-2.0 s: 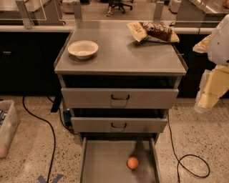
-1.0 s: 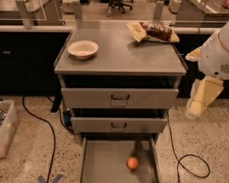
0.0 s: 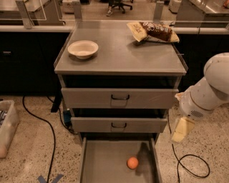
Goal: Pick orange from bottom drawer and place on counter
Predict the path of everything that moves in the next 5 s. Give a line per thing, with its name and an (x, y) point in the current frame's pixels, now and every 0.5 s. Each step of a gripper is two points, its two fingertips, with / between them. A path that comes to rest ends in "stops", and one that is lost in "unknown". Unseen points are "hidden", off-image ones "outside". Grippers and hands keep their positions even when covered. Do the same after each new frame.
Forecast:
robot gripper: (175, 96)/(174, 142) (174, 96)/(173, 142) (173, 100)/(173, 144) (172, 105)/(172, 147) (169, 113)/(170, 153) (166, 121)/(166, 160) (164, 131)/(161, 169) (161, 138)/(155, 174) (156, 145)/(151, 179) (156, 145)/(150, 179) (153, 148)/(149, 180)

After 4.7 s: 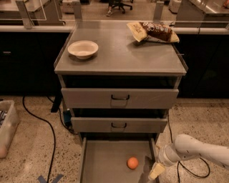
robot gripper: (156, 145)/(150, 179) (152, 149)/(148, 181) (147, 151)/(144, 182) (142, 153)/(139, 182) (138, 154)/(135, 182) (136, 151)/(134, 179) (134, 150)/(133, 177) (133, 150)/(132, 178) (131, 154)/(130, 180) (130, 155)/(129, 179) (129, 158)/(128, 177)

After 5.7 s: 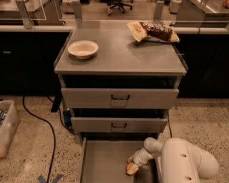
robot gripper: (128, 162)/(128, 173) (128, 162)/(128, 173) (128, 162)/(128, 173) (128, 162)/(128, 173) (130, 158)/(130, 177) (133, 154)/(131, 181) (131, 157)/(130, 179) (130, 161)/(129, 176) (129, 161)/(129, 174) (129, 159)/(129, 173) (128, 158)/(129, 171)

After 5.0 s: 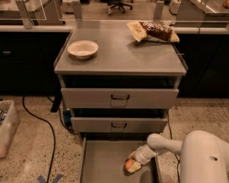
orange: (131, 165) (130, 161) (129, 157) (126, 154) (123, 148) (122, 125) (119, 99) (117, 79) (116, 70) (115, 61) (116, 52)
robot gripper: (128, 158)/(129, 171) (127, 153)/(128, 168) (126, 149)/(127, 165) (122, 145)/(125, 162) (119, 138)/(122, 157) (116, 114)/(120, 135) (113, 88)/(118, 110) (110, 67)/(116, 89) (109, 59)/(116, 80) (108, 51)/(116, 70) (108, 43)/(116, 60)

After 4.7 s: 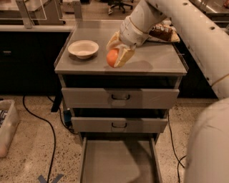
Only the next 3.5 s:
orange: (115, 58) (118, 49) (122, 39) (125, 46) (125, 53) (126, 55) stops
robot gripper: (107, 48)/(116, 67) (111, 39)/(117, 57) (117, 29)/(121, 48) (120, 36)/(123, 54) (121, 43)/(124, 60) (122, 45)/(125, 62) stops

